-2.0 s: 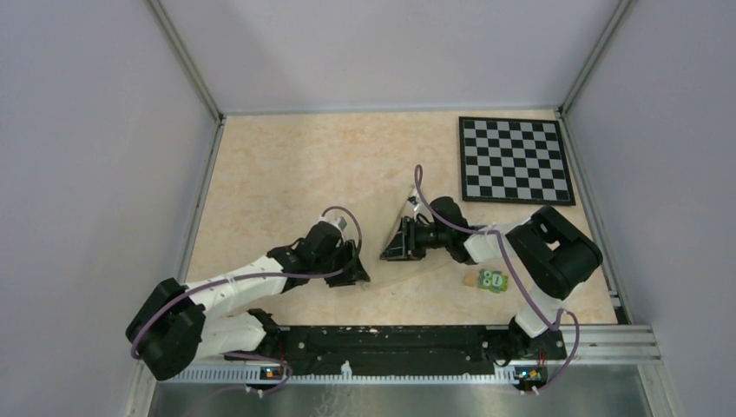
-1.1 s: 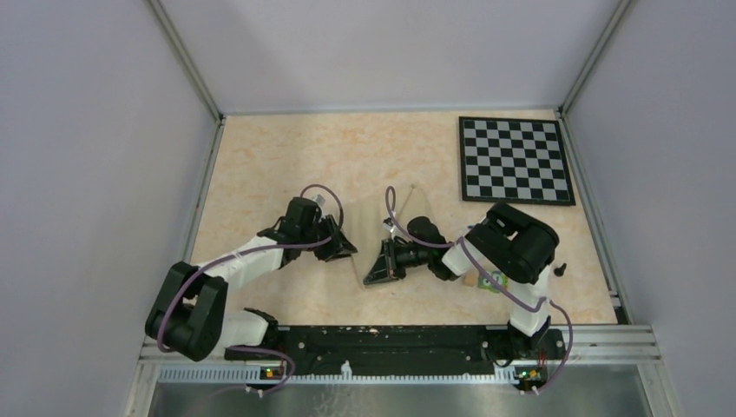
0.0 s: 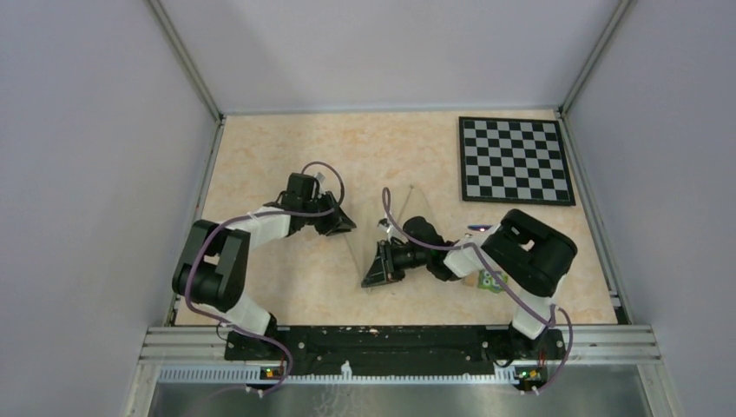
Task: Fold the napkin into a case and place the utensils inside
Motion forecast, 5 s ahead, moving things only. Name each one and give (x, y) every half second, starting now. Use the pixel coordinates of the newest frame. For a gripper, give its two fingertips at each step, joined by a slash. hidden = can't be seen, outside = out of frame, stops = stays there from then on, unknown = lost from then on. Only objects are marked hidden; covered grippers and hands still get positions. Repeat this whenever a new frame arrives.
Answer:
robot's left gripper: (351, 228)/(354, 225) (353, 225)/(356, 223) (343, 220)/(357, 213) (321, 214)/(346, 204) (311, 214)/(337, 202) (284, 216)/(309, 199) (275, 222)/(298, 203) (276, 225)/(299, 207) (311, 250)/(326, 231) (343, 251)/(355, 234) (350, 237)/(355, 227)
robot's right gripper: (361, 284)/(363, 284) (358, 288)/(360, 288) (364, 277)/(374, 272) (379, 274)/(394, 264) (368, 277)/(383, 268) (361, 281)/(369, 276) (365, 283)/(372, 278) (369, 280)/(372, 278) (372, 276)/(372, 276) (370, 268)/(370, 268) (370, 266)/(370, 266)

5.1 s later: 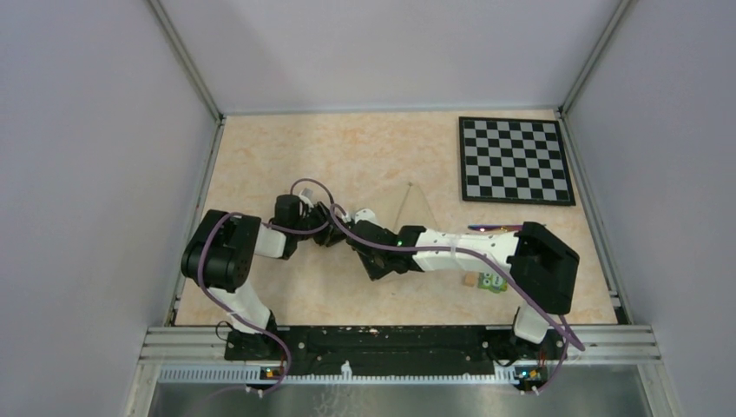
beige cloth napkin: (391, 235) (393, 235) (395, 235) (396, 235) (396, 235) (383, 236) (325, 246) (267, 253) (324, 252) stops
robot's left gripper: (351, 232)/(355, 226) (352, 231)/(352, 231) (353, 233)/(353, 233) (352, 234)/(352, 234) (352, 235)/(352, 235) (345, 234)/(345, 234) (294, 212)/(294, 212) (292, 209)/(292, 209) (355, 216)/(365, 215) (361, 234)/(380, 234) (366, 273)/(379, 275)
robot's right gripper: (372, 269)/(372, 269) (371, 275)/(373, 273) (359, 274)/(371, 264) (363, 272)/(371, 266) (361, 273)/(369, 268) (366, 267)/(366, 267) (297, 264)/(297, 264) (292, 261)/(292, 261) (370, 283)/(372, 284) (383, 274)/(389, 273) (379, 278)/(383, 278)

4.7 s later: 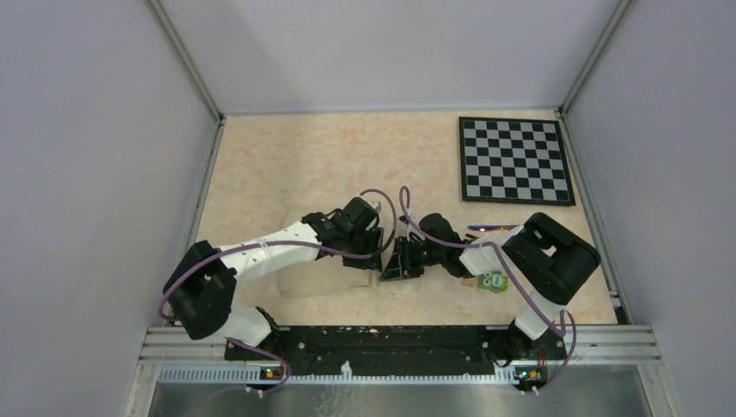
robot's left gripper: (366, 266)/(380, 268) (366, 277)/(376, 278) (366, 285)/(369, 285) (374, 286)/(376, 287) (362, 266)/(390, 270) (313, 231)/(333, 224) (310, 229)/(322, 221) (371, 217)/(378, 216) (380, 214)/(386, 214) (374, 211)/(381, 211) (374, 215)/(376, 215)
robot's right gripper: (380, 277)/(385, 277) (379, 279)/(382, 279) (379, 280)/(380, 280) (378, 282)/(378, 282) (378, 280)/(384, 281) (377, 280)/(378, 280) (386, 244)/(396, 244) (388, 217)/(391, 218) (385, 218)/(387, 219) stops

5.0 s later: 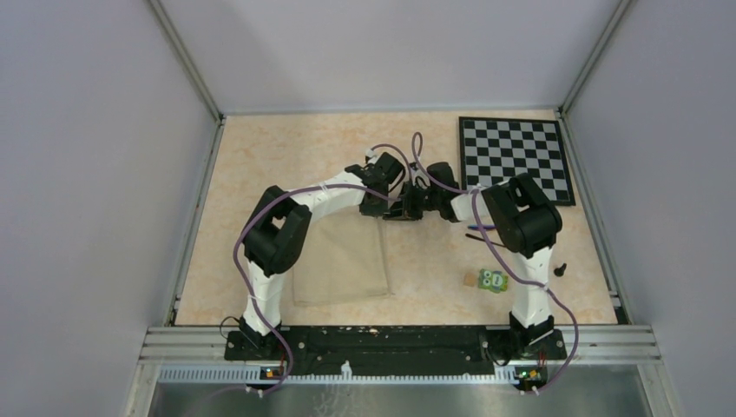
beige cloth napkin: (340, 258) (340, 256) (342, 256) (342, 256) (343, 256) (343, 256) (353, 253) (383, 254) (388, 254) stops
robot's left gripper: (375, 214)/(376, 214) (380, 215)/(380, 215) (374, 207)/(388, 208) (313, 213)/(319, 210) (310, 219)/(312, 218) (306, 212)/(311, 209) (312, 215)/(316, 213) (331, 226)/(339, 222) (329, 229)/(344, 222) (333, 237)/(347, 230) (311, 227)/(335, 215)
robot's right gripper: (384, 217)/(385, 218) (383, 217)/(383, 217) (386, 216)/(389, 217) (370, 253)/(372, 253) (376, 288)/(376, 288) (362, 230)/(365, 230) (384, 229)/(386, 229) (399, 226)/(405, 226) (419, 257)/(427, 256) (419, 252)/(427, 252) (415, 250)/(439, 241)

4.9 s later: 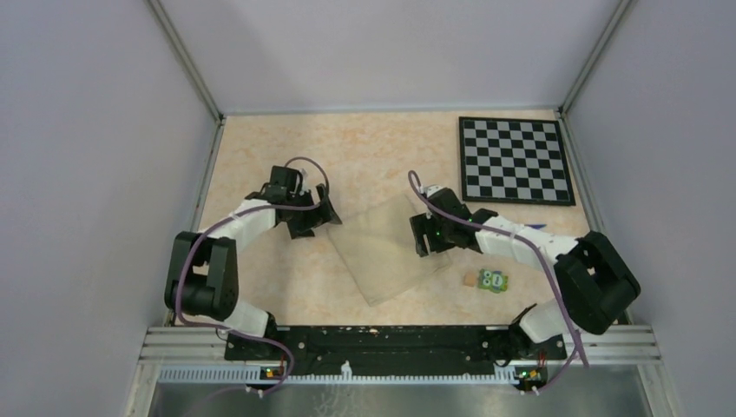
robot's left gripper: (315, 233)/(339, 222) (299, 205)/(325, 193) (281, 210)/(308, 196) (275, 217)/(300, 202) (292, 230)/(314, 215) (320, 259)/(333, 240) (311, 240)/(327, 224) (302, 243)/(318, 226) (303, 242)/(318, 226) (322, 257)/(335, 241) (338, 257)/(349, 240)
robot's right gripper: (418, 249)/(439, 242) (378, 288)/(400, 273) (359, 305)/(373, 295) (366, 306)/(377, 297) (376, 295)/(377, 294) (376, 275)/(376, 275) (364, 298)/(379, 287) (366, 301)/(380, 288) (374, 292)/(375, 292) (379, 288)/(380, 287) (381, 275)/(381, 275)

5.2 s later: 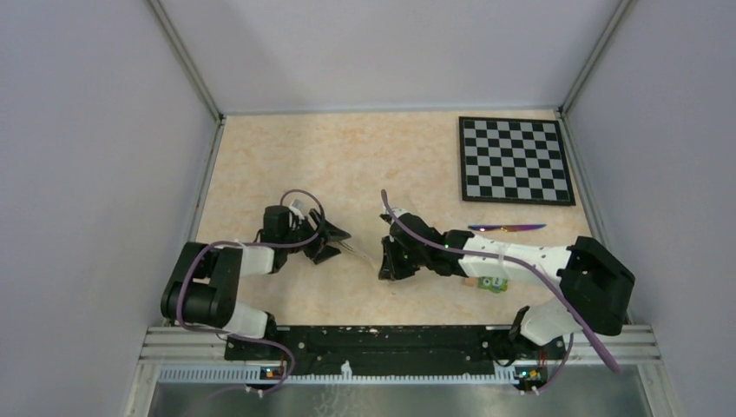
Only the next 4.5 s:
beige cloth napkin: (390, 240) (386, 240) (375, 246) (364, 256) (369, 259) (373, 260) (375, 260) stops
robot's left gripper: (340, 249)/(349, 235) (339, 233)/(342, 230) (315, 231)/(315, 231) (313, 236)/(313, 236) (329, 239)/(329, 239) (335, 238)/(335, 238) (338, 238)/(338, 238) (341, 234)/(341, 234) (344, 232)/(347, 230) (339, 226)/(364, 217)
robot's right gripper: (382, 274)/(382, 274) (383, 279)/(383, 279) (358, 295)/(358, 295) (360, 302)/(360, 302) (374, 304)/(374, 304) (381, 293)/(395, 285) (363, 264)/(377, 256) (354, 251)/(359, 248) (359, 249)/(359, 249) (366, 250)/(366, 250)

